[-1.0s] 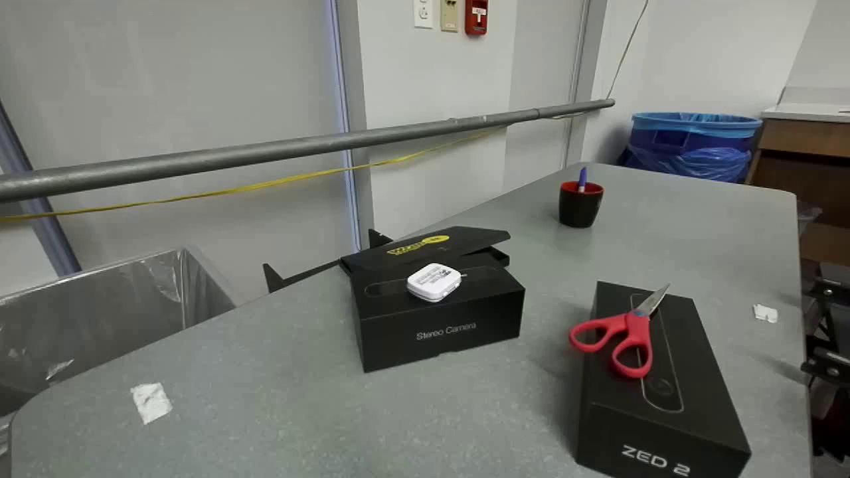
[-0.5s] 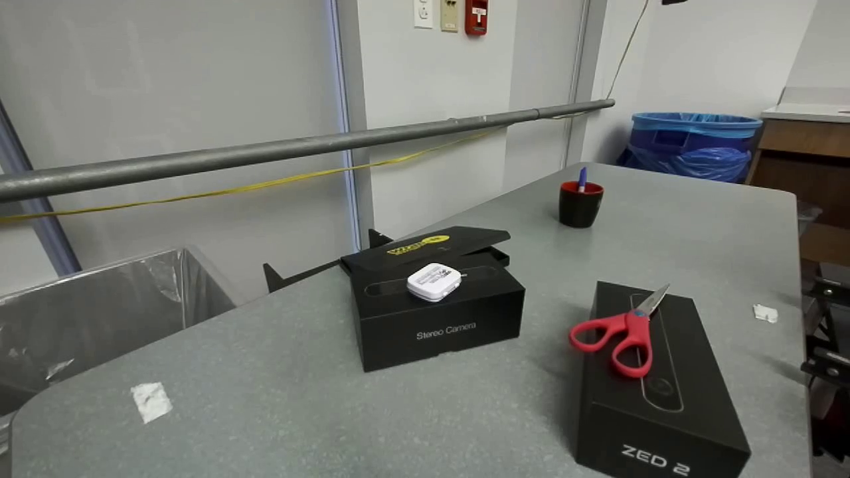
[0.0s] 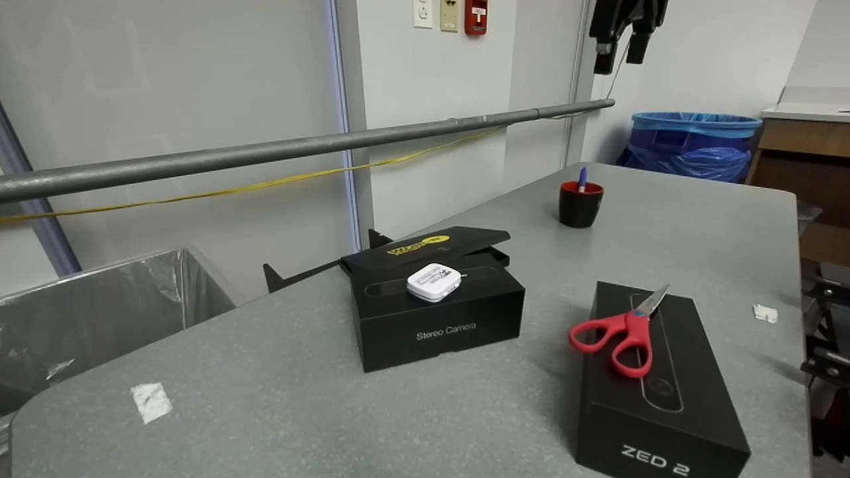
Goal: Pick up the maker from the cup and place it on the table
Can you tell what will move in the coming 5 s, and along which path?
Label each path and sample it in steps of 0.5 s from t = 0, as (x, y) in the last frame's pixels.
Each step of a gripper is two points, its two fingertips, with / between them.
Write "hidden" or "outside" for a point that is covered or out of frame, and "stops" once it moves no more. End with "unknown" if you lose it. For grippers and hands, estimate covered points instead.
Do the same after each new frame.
blue-capped marker: (580, 194) (580, 194) (580, 194) (580, 194) (580, 194) (580, 194) (581, 194) (581, 189) (579, 162) (578, 176) (579, 216)
gripper: (633, 62)/(602, 73) (642, 88)/(606, 98) (631, 93)/(592, 103) (621, 138)/(579, 147) (610, 154)/(570, 161) (604, 165)/(564, 173) (601, 167)/(572, 173) (586, 173)/(579, 174) (580, 155)/(574, 156) (575, 120)/(569, 121) (565, 193)/(559, 195)

